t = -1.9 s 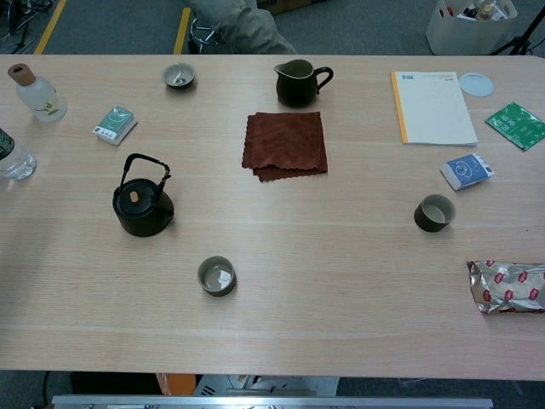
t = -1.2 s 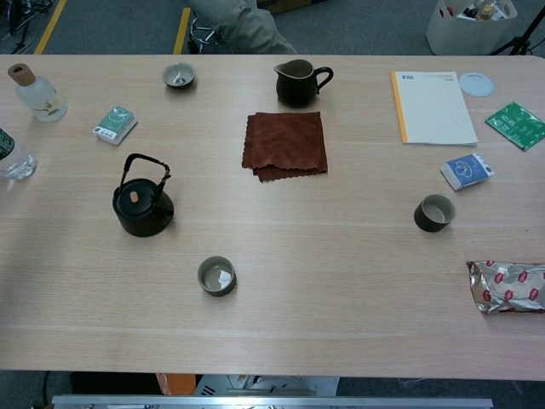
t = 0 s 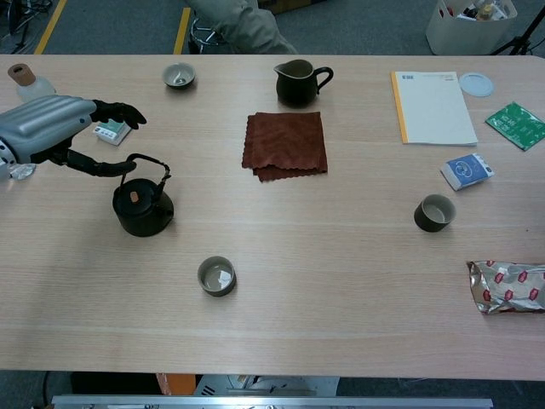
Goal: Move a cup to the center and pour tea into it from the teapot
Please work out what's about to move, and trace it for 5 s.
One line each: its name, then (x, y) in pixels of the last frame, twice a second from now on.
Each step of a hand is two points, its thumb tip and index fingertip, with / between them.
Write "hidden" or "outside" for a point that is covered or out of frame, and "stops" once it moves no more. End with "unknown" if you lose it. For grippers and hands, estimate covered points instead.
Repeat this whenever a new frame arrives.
black teapot with loop handle: (143, 202) (143, 202) (143, 202) (141, 204) (138, 206) (137, 210) stops
left robot hand: (135, 164)/(137, 128) (165, 146)/(159, 139) (175, 162)/(163, 162) (169, 153)/(152, 158) (128, 160)/(112, 162) (115, 186)/(96, 180) (134, 224)/(119, 202) (136, 236)/(125, 211) (133, 243)/(121, 219) stops

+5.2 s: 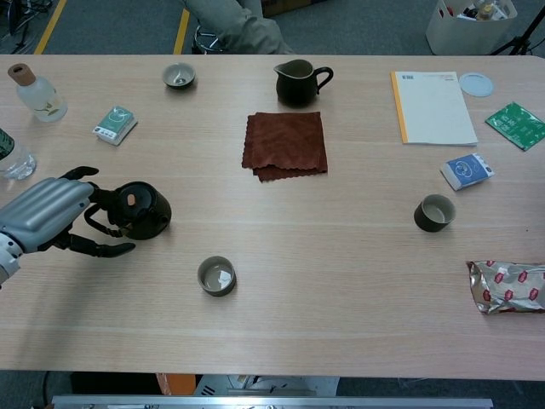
black teapot with loop handle: (135, 211) (135, 211) (135, 212) (135, 216) (134, 221) (124, 229) (122, 219) (112, 206) (107, 198) (101, 194) (93, 187)
left robot hand: (134, 245)/(118, 222) (138, 251)/(122, 227) (136, 257)/(116, 237) (137, 253)/(117, 238) (141, 242)/(121, 230) (136, 231)/(113, 216) (135, 206)/(108, 197) (132, 178)/(98, 181) (121, 163)/(93, 172) (114, 162)/(86, 166) (108, 159)/(82, 161)
right robot hand: outside outside outside outside outside outside outside outside outside (524, 174)/(502, 118) (514, 183)/(488, 130)

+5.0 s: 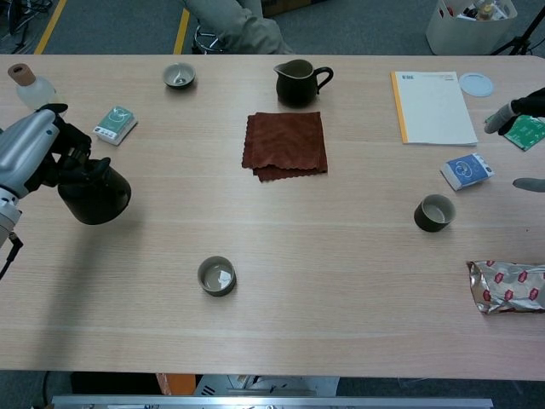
black teapot with loop handle: (93, 187) (88, 180) (83, 177) (79, 179) (75, 178) (71, 177) (69, 177) (64, 174) (60, 169) (54, 166) (50, 166)
dark teacup with grey interior: (434, 213) (434, 213) (434, 213) (434, 213) (434, 213) (433, 212) (424, 213) (395, 203) (351, 189) (301, 187) (255, 196)
left robot hand: (108, 159)/(82, 161) (104, 152)/(76, 155) (97, 147)/(69, 152) (93, 149)/(65, 153) (88, 147)/(60, 152) (83, 147)/(55, 152) (81, 147)/(52, 152) (75, 142)/(46, 147) (71, 137)/(40, 141) (67, 134)/(34, 138) (63, 134)/(30, 138)
right robot hand: (514, 183)/(488, 130) (488, 200)/(452, 149) (465, 213)/(429, 170) (462, 231)/(427, 190) (451, 231)/(421, 194) (446, 226)/(420, 196) (436, 227)/(411, 198) (409, 217)/(383, 189) (363, 203)/(337, 175) (314, 200)/(285, 173) (269, 208)/(239, 183)

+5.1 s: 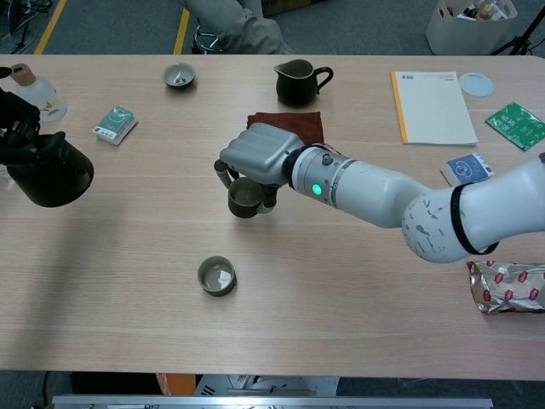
black teapot with loop handle: (49, 166) (46, 166) (43, 165) (41, 166) (40, 168) (42, 169) (48, 169) (68, 168) (94, 162) (118, 160) (134, 160)
dark teacup with grey interior: (246, 198) (213, 204) (211, 200) (205, 202) (202, 204) stops
left robot hand: (62, 134)/(29, 138) (60, 135)/(26, 138) (56, 134)/(23, 137) (55, 135)/(22, 138) (54, 136)/(21, 140) (57, 137)/(24, 141) (64, 138)/(32, 141) (88, 142)/(59, 142) (117, 139)/(93, 138) (143, 140)/(122, 139) (161, 144)/(144, 142)
right robot hand: (260, 210)/(230, 185) (227, 215)/(196, 190) (225, 212)/(194, 187) (218, 213)/(189, 188) (215, 216)/(181, 189) (225, 200)/(182, 162) (253, 154)/(202, 97) (375, 108)/(334, 48) (457, 94)/(421, 31) (494, 95)/(461, 31) (513, 96)/(483, 30)

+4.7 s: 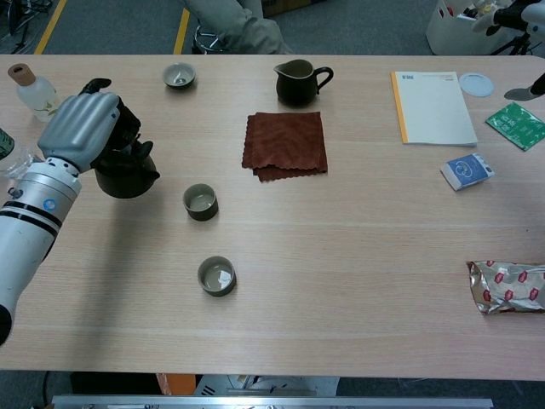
black teapot with loop handle: (126, 161) (139, 159) (149, 157) (153, 157) (155, 158) (154, 157) (154, 156) (155, 157) (154, 158) (128, 163) (118, 174)
left robot hand: (151, 143)/(132, 141) (168, 145)/(152, 142) (180, 146)/(166, 142) (185, 148)/(172, 144) (188, 153)/(177, 148) (187, 151)/(176, 146) (187, 150)/(176, 145) (186, 148)/(173, 144) (178, 138)/(160, 135) (146, 138)/(125, 138) (134, 150)/(113, 151)
right robot hand: (506, 95)/(474, 30) (517, 97)/(489, 31) (527, 99)/(501, 33) (530, 100)/(505, 34) (534, 100)/(510, 33) (533, 100)/(509, 33) (534, 100)/(510, 34) (533, 100)/(509, 34) (530, 99)/(506, 33) (526, 102)/(504, 36) (527, 105)/(505, 39)

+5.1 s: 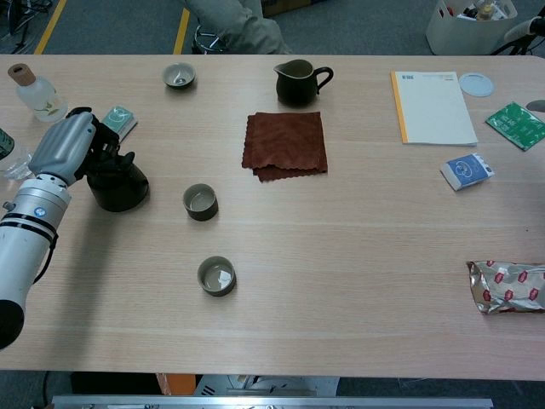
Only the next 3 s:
left robot hand: (133, 153)/(112, 153) (132, 158)/(112, 158) (132, 158)/(114, 158) (139, 141)/(115, 152) (130, 132)/(121, 128) (97, 138)/(93, 111) (40, 151)/(39, 120)

